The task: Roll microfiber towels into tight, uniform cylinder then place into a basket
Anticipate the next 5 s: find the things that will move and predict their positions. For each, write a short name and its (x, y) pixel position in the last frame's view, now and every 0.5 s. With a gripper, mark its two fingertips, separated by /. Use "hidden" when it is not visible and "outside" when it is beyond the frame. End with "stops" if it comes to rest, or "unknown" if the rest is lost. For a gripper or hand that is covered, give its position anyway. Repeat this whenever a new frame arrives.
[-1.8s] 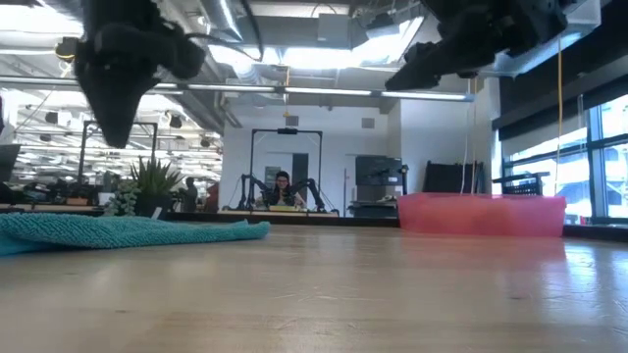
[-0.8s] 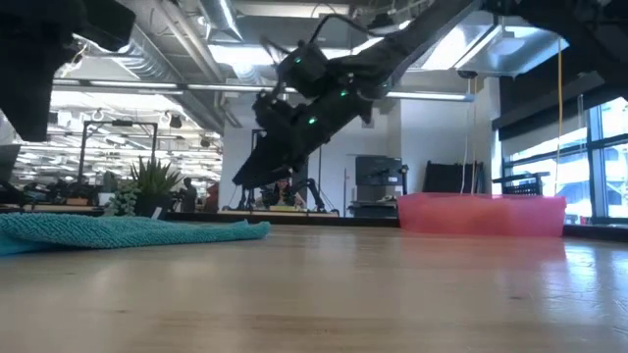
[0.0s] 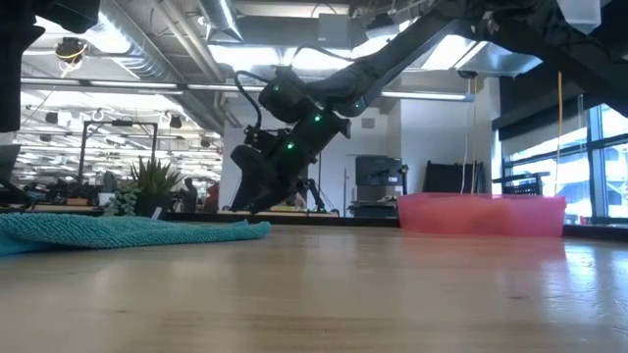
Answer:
teal microfiber towel: (116, 232) (116, 232) (116, 232) (118, 232) (129, 229) (153, 224) (177, 218) (194, 216) (201, 216) stops
robot's left gripper: (5, 130)/(12, 129) (3, 130)/(10, 129) (2, 130)/(9, 129) (2, 130)/(9, 129) (4, 130)/(11, 130) (80, 132)/(82, 136) (92, 138)/(90, 139) (162, 115)/(161, 116) (137, 178)/(137, 178) (94, 156)/(94, 156) (152, 157)/(149, 158)
robot's right gripper: (233, 207)/(252, 210) (233, 216)/(251, 220) (233, 221)/(250, 224) (241, 223)/(243, 223) (248, 194)/(248, 194) (253, 175)/(253, 175) (263, 144)/(263, 144) (280, 119)/(280, 119) (292, 125)/(292, 125) stops

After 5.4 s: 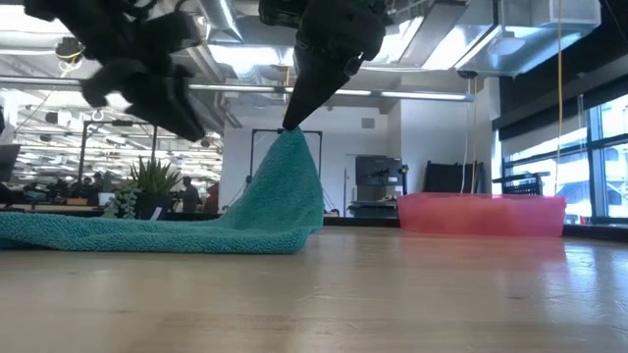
teal microfiber towel: (201, 217) (201, 217) (201, 217) (201, 217) (204, 216) (260, 190) (265, 160) (274, 144) (288, 166) (322, 209) (327, 225)
robot's left gripper: (203, 136)/(198, 140) (257, 156)/(249, 157) (272, 182)/(262, 181) (240, 199)/(235, 199) (228, 196)/(228, 196) (257, 127)/(257, 127) (267, 45)/(267, 45) (260, 53)/(260, 53) (245, 97)/(244, 97) (192, 130)/(192, 130) (231, 125)/(230, 123)
robot's right gripper: (289, 125)/(289, 125) (289, 125)/(289, 125) (288, 124)/(288, 124) (290, 125)/(290, 125) (300, 130)/(300, 130) (337, 70)/(337, 70) (331, 62)/(331, 62) (325, 66)/(325, 66) (352, 62)/(352, 62) (387, 119)/(386, 120) (410, 166)/(410, 167)

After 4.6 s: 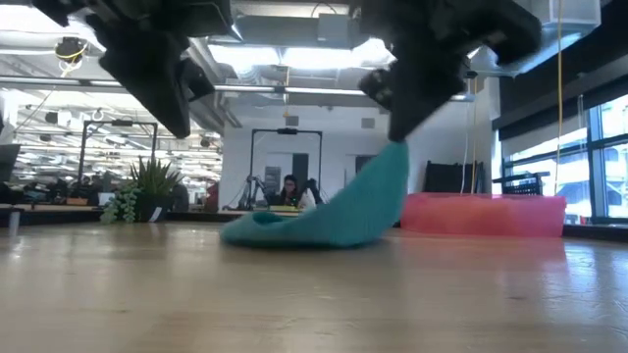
teal microfiber towel: (329, 218) (327, 227) (324, 226) (323, 225) (322, 224) (319, 221) (314, 216) (303, 203) (283, 209) (286, 216) (286, 213)
robot's left gripper: (185, 135)/(185, 135) (245, 126)/(242, 123) (280, 194)/(283, 194) (291, 224)/(294, 224) (287, 225)/(288, 227) (268, 231)/(270, 234) (268, 228)/(268, 229) (266, 150)/(266, 150) (226, 199)/(226, 199) (229, 205)/(229, 207) (233, 205)/(233, 205)
robot's right gripper: (397, 137)/(396, 138) (409, 166)/(408, 166) (396, 164)/(395, 164) (390, 161)/(390, 161) (390, 160)/(389, 160) (389, 160)/(389, 160) (389, 160)/(389, 160) (386, 163)/(385, 163) stops

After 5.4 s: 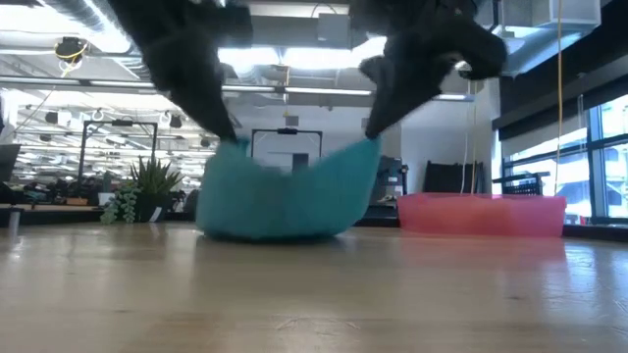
teal microfiber towel: (286, 195) (278, 139) (270, 126) (271, 155) (263, 191) (269, 212) (275, 220) (275, 220) (269, 214) stops
robot's left gripper: (235, 146)/(235, 146) (220, 54)/(220, 54) (223, 23)/(223, 23) (219, 70)/(219, 70) (189, 129)/(189, 129) (138, 190)/(138, 190) (131, 200)/(131, 200) (112, 202)/(112, 202) (152, 178)/(152, 178) (185, 173)/(185, 173) (202, 169)/(202, 169)
robot's right gripper: (370, 134)/(370, 134) (343, 74)/(343, 74) (337, 60)/(337, 60) (347, 85)/(347, 85) (368, 148)/(368, 148) (424, 191)/(424, 191) (446, 184)/(445, 184) (458, 178)/(457, 178) (400, 175)/(400, 175) (378, 175)/(378, 175) (377, 192)/(377, 192)

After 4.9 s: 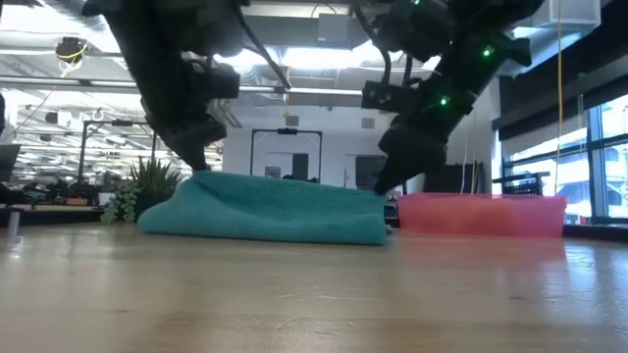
teal microfiber towel: (267, 214) (266, 220) (265, 226) (265, 229) (264, 229) (263, 229) (261, 229) (277, 231) (289, 232) (293, 233) (293, 234)
robot's left gripper: (202, 169)/(202, 169) (209, 172)/(209, 172) (213, 170)/(217, 174) (211, 174)/(216, 179) (184, 216)/(188, 220) (165, 228)/(169, 232) (166, 228)/(169, 233) (180, 226)/(184, 230) (225, 214)/(229, 217) (250, 174)/(254, 175) (236, 232)/(239, 236)
robot's right gripper: (378, 191)/(378, 191) (377, 192)/(377, 192) (374, 193)/(379, 187) (354, 176)/(359, 172) (363, 201)/(367, 197) (367, 216)/(372, 212) (369, 244)/(370, 236) (378, 249)/(368, 246) (394, 244)/(373, 241) (359, 204)/(349, 200) (348, 245)/(341, 238)

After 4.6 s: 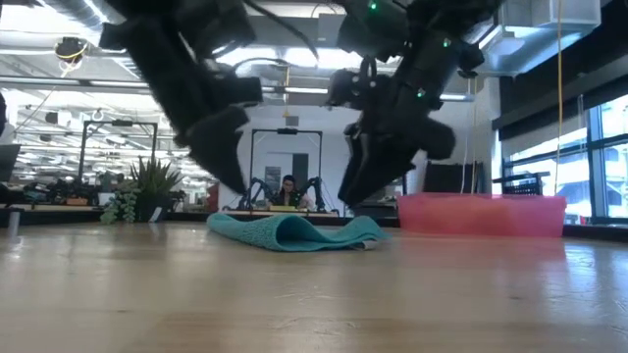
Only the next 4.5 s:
teal microfiber towel: (293, 233) (293, 234) (301, 236) (303, 236) (303, 236) (303, 236) (293, 234) (290, 234) (288, 221) (286, 208)
robot's left gripper: (241, 188)/(245, 190) (230, 233)/(233, 238) (225, 217)/(226, 222) (223, 155)/(224, 155) (206, 113)/(207, 109) (213, 104)/(215, 99) (213, 105)/(215, 100) (211, 107)/(213, 103) stops
robot's right gripper: (348, 204)/(341, 199) (351, 249)/(342, 243) (351, 232)/(339, 228) (371, 185)/(349, 181) (392, 228)/(359, 217) (370, 263)/(349, 249) (346, 250)/(344, 249) (340, 245)/(339, 244) (327, 199)/(326, 198) (308, 181)/(308, 181)

